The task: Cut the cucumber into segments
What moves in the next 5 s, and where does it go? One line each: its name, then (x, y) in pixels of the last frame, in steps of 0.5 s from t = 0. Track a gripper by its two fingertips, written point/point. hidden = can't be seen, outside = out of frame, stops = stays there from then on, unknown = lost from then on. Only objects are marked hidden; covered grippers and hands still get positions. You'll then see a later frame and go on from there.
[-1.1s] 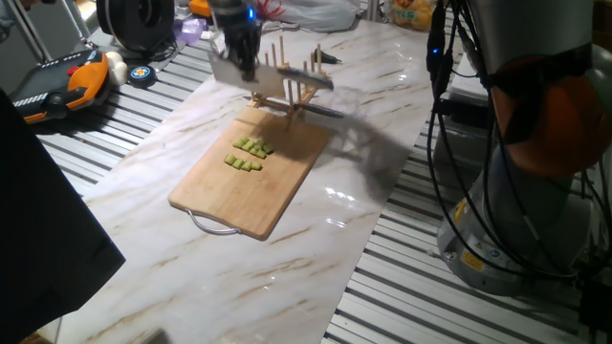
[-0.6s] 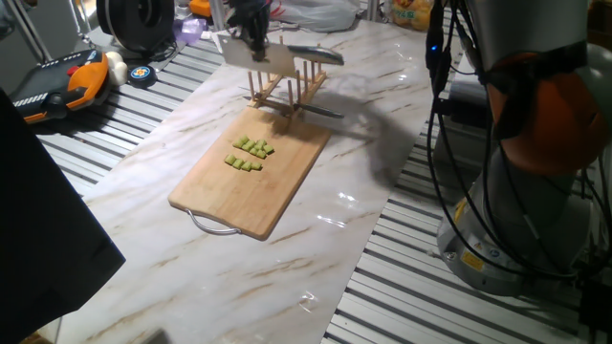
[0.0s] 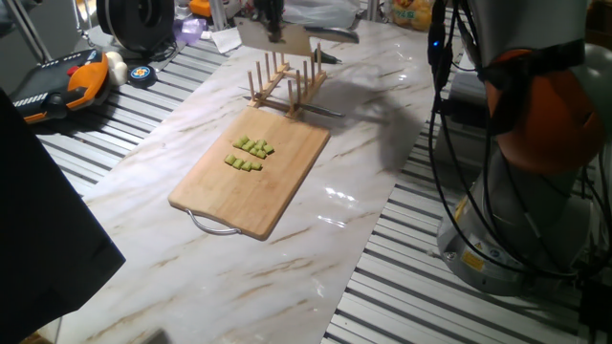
steel cleaver knife: (289, 37) (303, 41) (301, 46) (297, 54) (291, 62) (286, 71) (286, 77) stops
gripper: (278, 41)/(278, 41) (295, 43)/(295, 42) (291, 49)/(291, 49) (288, 57)/(288, 56) (282, 67)/(283, 66) (278, 75)/(279, 74) (279, 81)/(280, 81) (277, 85)/(283, 77) (276, 70)/(287, 57) (264, 59)/(276, 46) (256, 61)/(270, 48)

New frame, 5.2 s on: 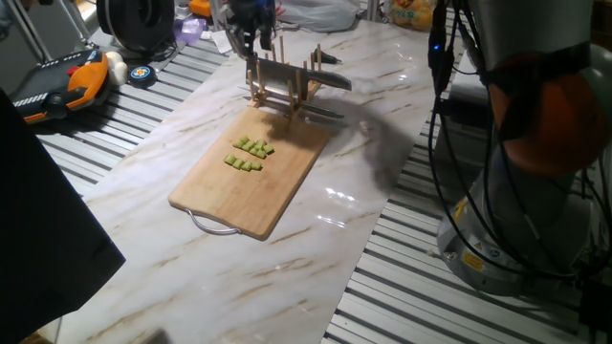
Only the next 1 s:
gripper: (254, 67)/(268, 53) (251, 86)/(267, 72) (241, 107)/(259, 93)

